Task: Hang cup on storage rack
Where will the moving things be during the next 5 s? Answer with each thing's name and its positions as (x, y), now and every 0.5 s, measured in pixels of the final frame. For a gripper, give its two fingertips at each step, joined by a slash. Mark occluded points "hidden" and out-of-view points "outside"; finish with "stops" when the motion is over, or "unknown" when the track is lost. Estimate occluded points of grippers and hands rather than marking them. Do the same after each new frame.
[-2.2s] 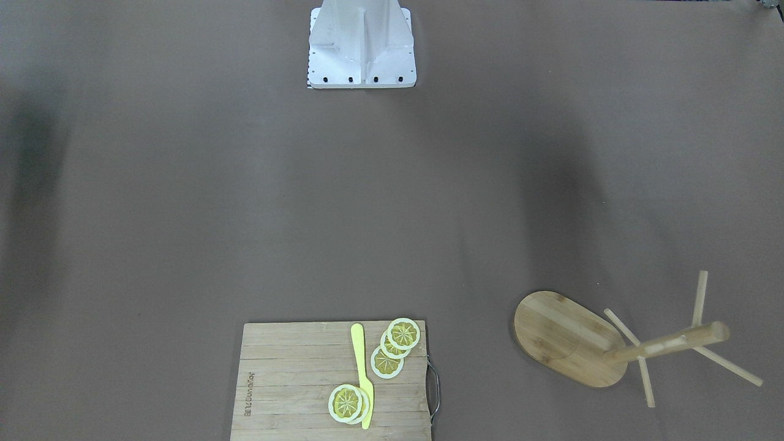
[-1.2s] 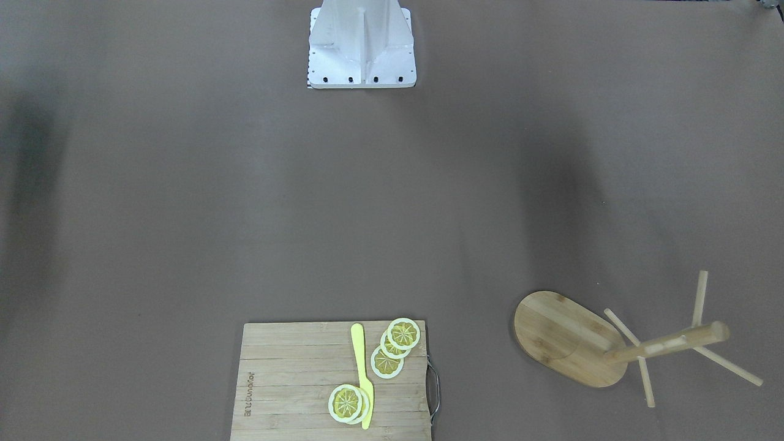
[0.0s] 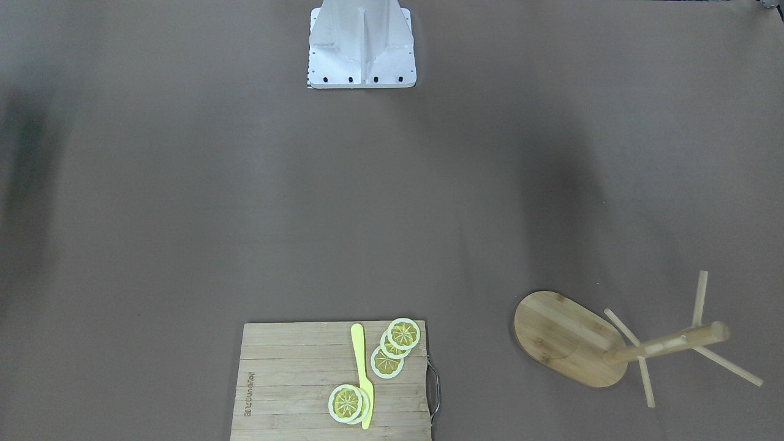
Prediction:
blue mug with yellow interior: hidden hidden hidden hidden hidden hidden hidden hidden (23, 195) (181, 202) (278, 210)
robot's right gripper: outside outside outside outside outside outside outside outside outside (167, 203)/(165, 202) (282, 189)/(280, 188)

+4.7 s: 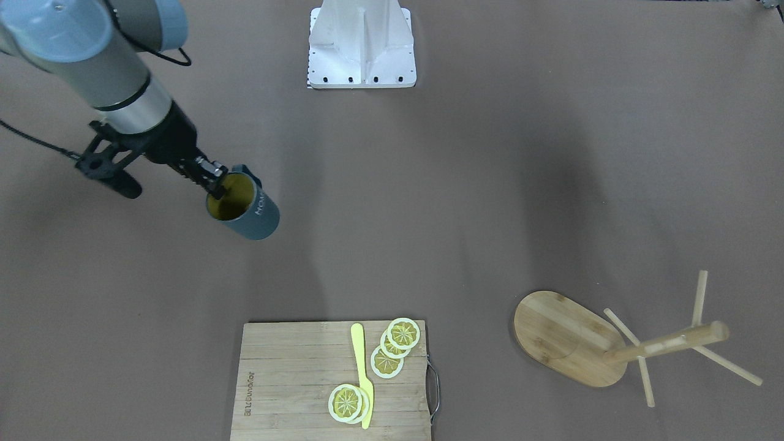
blue mug with yellow interior: (243, 205) (301, 213) (356, 221) (375, 212) (381, 208) stops
robot's left gripper: outside outside outside outside outside outside outside outside outside/(748, 169) (674, 143)/(628, 133) (556, 138)/(507, 114)
robot's right gripper: (221, 196)/(219, 195) (312, 193)/(311, 192) (345, 203)/(344, 202) (368, 195)/(367, 194) (373, 187)/(373, 185) (371, 185)/(370, 183) (376, 186)/(367, 167) (360, 159)/(339, 127) (289, 161)/(265, 128) (218, 188)/(187, 156) (167, 212)/(128, 183)

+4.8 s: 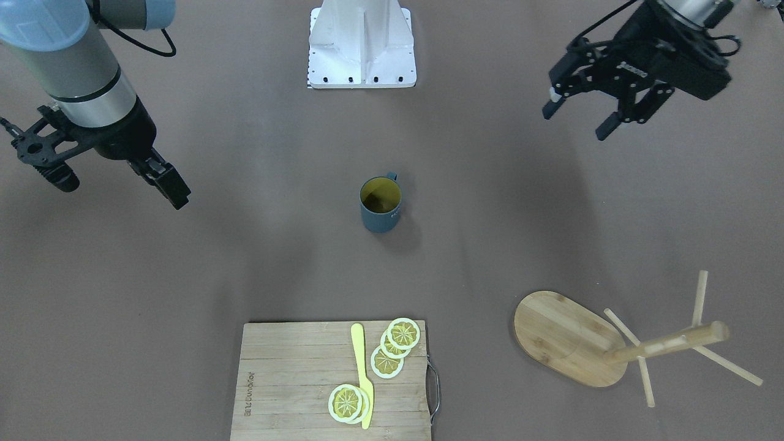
blue mug with yellow interior: (381, 203) (381, 203) (381, 203) (381, 203) (381, 203) (381, 203) (381, 203) (381, 204) (382, 204) (393, 207) (408, 211)
robot's left gripper: (596, 137)/(547, 117) (497, 144)/(450, 120) (442, 142)/(398, 125) (421, 150)/(380, 136) (418, 162)/(378, 149) (411, 175)/(371, 163) (408, 179)/(372, 167) (402, 184)/(376, 176) (396, 187)/(378, 180) (390, 186)/(381, 183) (391, 179)/(382, 175)
robot's right gripper: (182, 205)/(146, 174) (141, 222)/(99, 197) (134, 229)/(91, 206) stops

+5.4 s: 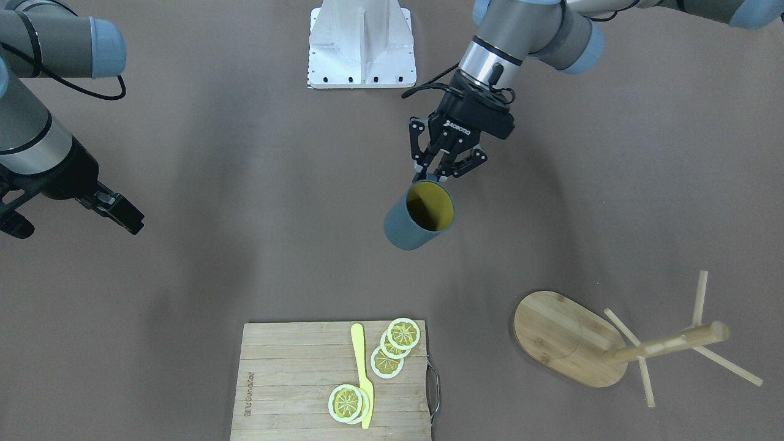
blue mug with yellow interior: (419, 214) (462, 239) (506, 263) (541, 286) (569, 309) (597, 332) (606, 342) (616, 352) (621, 354) (624, 348) (628, 343)
robot's left gripper: (425, 190)/(414, 186) (468, 208)/(459, 204) (487, 230)/(482, 227) (556, 253)/(556, 251) (576, 268)/(579, 266) (569, 292)/(573, 291) (579, 309)/(584, 309) (587, 317)/(593, 318) (592, 318)/(598, 320) (598, 310)/(605, 312) (603, 306)/(611, 308)
robot's right gripper: (138, 230)/(95, 207) (150, 227)/(108, 204) (156, 225)/(114, 203) (161, 225)/(119, 203) (169, 226)/(127, 203) (172, 225)/(130, 202) (175, 224)/(133, 201) (179, 222)/(138, 200) (183, 221)/(141, 199) stops

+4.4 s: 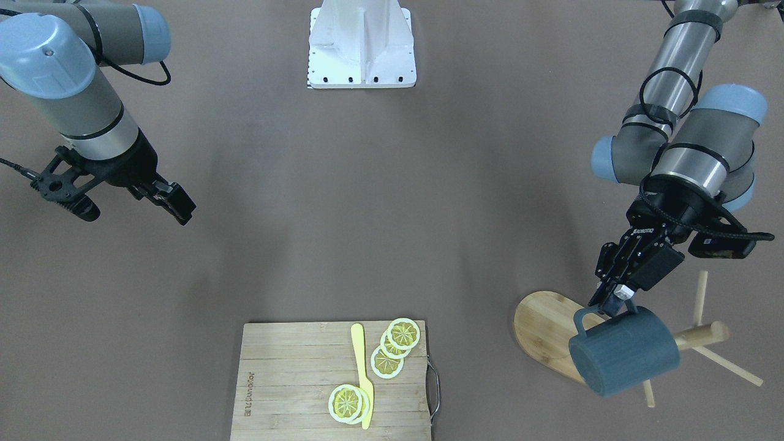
blue mug with yellow interior: (624, 349) (627, 344) (631, 338) (635, 335) (644, 337) (648, 340) (642, 347) (642, 351) stops
robot's left gripper: (596, 312)/(604, 314) (602, 306)/(611, 309) (607, 303)/(616, 306) (613, 297)/(623, 300) (625, 296)/(638, 299) (631, 303)/(645, 306) (633, 306)/(646, 309) (618, 295)/(674, 308) (620, 289)/(685, 302) (683, 245)/(770, 252) outside

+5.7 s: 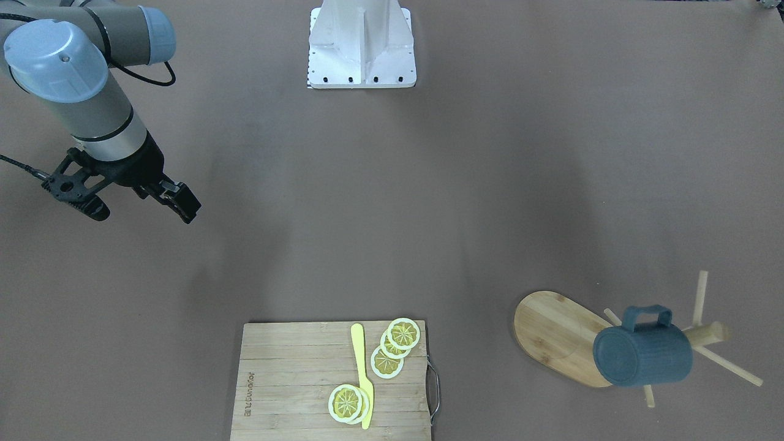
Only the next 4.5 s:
robot's right gripper: (190, 220)/(149, 198) (180, 224)/(139, 201) (167, 228)/(126, 204) (149, 233)/(108, 208) (93, 235)/(45, 215) (5, 226)/outside outside outside stops

